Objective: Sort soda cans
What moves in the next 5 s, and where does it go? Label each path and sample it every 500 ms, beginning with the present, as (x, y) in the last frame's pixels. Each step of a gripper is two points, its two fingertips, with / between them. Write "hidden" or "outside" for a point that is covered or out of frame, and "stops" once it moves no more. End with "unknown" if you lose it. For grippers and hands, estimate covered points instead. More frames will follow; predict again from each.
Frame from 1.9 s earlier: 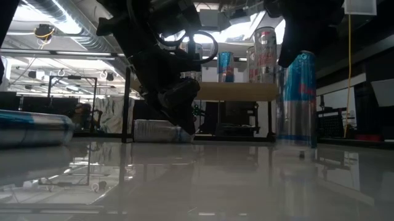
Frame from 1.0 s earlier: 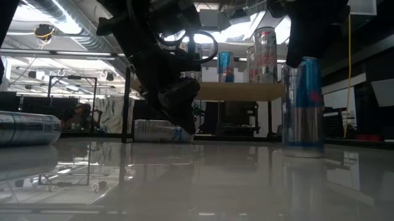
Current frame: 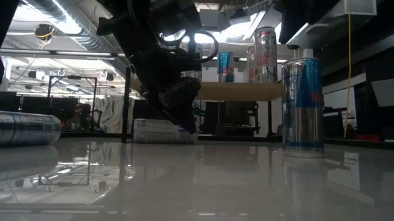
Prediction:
blue and silver Red Bull can: (303, 107) (303, 107) (303, 107) (303, 107) (303, 107) (303, 107) (303, 107) (303, 107) (290, 70) (272, 23) (249, 16)
white Celsius can with blue stripe: (165, 131) (167, 131) (169, 131) (172, 131) stops
robot's left gripper: (178, 124)/(193, 132) (178, 124)/(193, 132) (181, 122)/(197, 129) (184, 120)/(201, 125) stops
robot's right gripper: (305, 26)/(281, 44) (329, 28)/(284, 41) (327, 40)/(281, 46) (328, 50)/(283, 58) (321, 72)/(279, 73) (325, 76)/(282, 78) (317, 76)/(285, 78) (313, 75)/(285, 78) (299, 48)/(274, 56) outside/(259, 0) outside

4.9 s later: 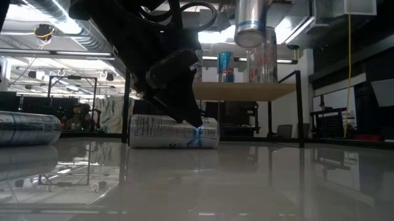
blue and silver Red Bull can: (251, 12) (242, 29) (235, 47) (232, 59) stops
robot's right gripper: outside (242, 4)/(239, 16) (235, 30)/(233, 37) (228, 40)/(229, 44) (232, 45)/(233, 49) (232, 45)/(233, 49) (232, 46)/(233, 50) (232, 47)/(234, 50) (230, 43)/(231, 48) stops

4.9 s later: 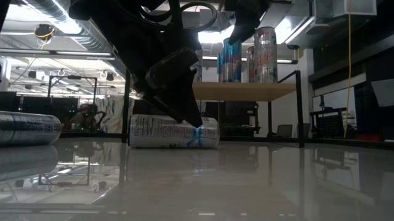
white Celsius can with blue stripe: (174, 131) (174, 131) (174, 131) (174, 131) (174, 131) (175, 131) (176, 132) (177, 132) (180, 132) (182, 132) (183, 133)
robot's left gripper: (183, 120)/(199, 125) (183, 120)/(199, 125) (183, 120)/(199, 125) (183, 120)/(199, 125) (183, 120)/(199, 125) (192, 104)/(208, 99) (216, 84)/(235, 62) (200, 91)/(219, 84) (182, 104)/(198, 103) (166, 118)/(174, 121) (157, 133)/(161, 140)
robot's right gripper: (229, 43)/(231, 48) (230, 43)/(231, 48) (230, 44)/(231, 48) (229, 42)/(231, 48) (229, 42)/(231, 49) (230, 42)/(232, 49) (238, 29)/(239, 36) outside/(247, 5) outside outside (286, 4)/(252, 32)

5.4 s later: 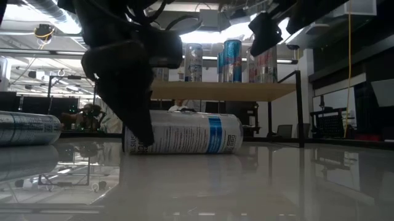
white Celsius can with blue stripe: (183, 133) (183, 133) (184, 133) (184, 133) (169, 124) (158, 77) (174, 58) (198, 35) (205, 28) (212, 20) (218, 15)
robot's left gripper: (150, 140)/(149, 144) (147, 142)/(148, 144) (147, 142)/(151, 143) (148, 142)/(150, 143) (138, 126)/(132, 128) (134, 72)/(122, 72) (150, 56)/(138, 63) (180, 33)/(168, 46) (197, 21)/(187, 35) (197, 19)/(188, 34) (198, 17)/(190, 32)
robot's right gripper: (285, 33)/(252, 55) (285, 37)/(252, 58) (281, 33)/(249, 56) (281, 34)/(249, 56) (282, 34)/(249, 56) (267, 20)/(238, 45) outside/(219, 29) (213, 2)/(216, 42) outside/(226, 39) outside/(230, 35) outside/(231, 33)

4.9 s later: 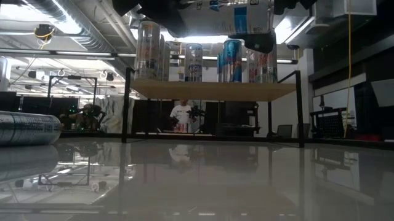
white Celsius can with blue stripe: (218, 15) (218, 15) (217, 14) (218, 14) (216, 15) (217, 16) (218, 16) (219, 16) (218, 16) (213, 11) (208, 4)
robot's left gripper: (198, 17)/(190, 32) (198, 17)/(189, 33) (198, 18)/(191, 33) (194, 20)/(193, 32) (191, 23)/(189, 35) (190, 23)/(188, 36) (160, 32)/(158, 45) (114, 32)/(119, 42) (92, 27)/(105, 4) (101, 43)/(113, 8) (143, 3)/outside
robot's right gripper: outside/(230, 34) outside/(231, 29) outside/(229, 29) outside/(227, 32) outside/(227, 32) outside/(228, 32) outside/(228, 32) outside/(228, 32) outside/(228, 33) outside/(222, 26) outside/(215, 15)

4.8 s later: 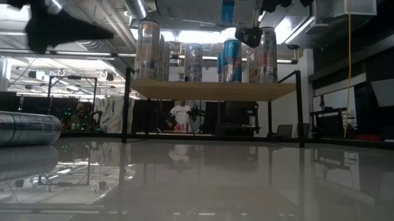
robot's left gripper: (116, 33)/outside outside outside outside outside outside outside outside outside outside outside
robot's right gripper: outside/(217, 20) outside outside outside outside outside outside outside outside outside outside

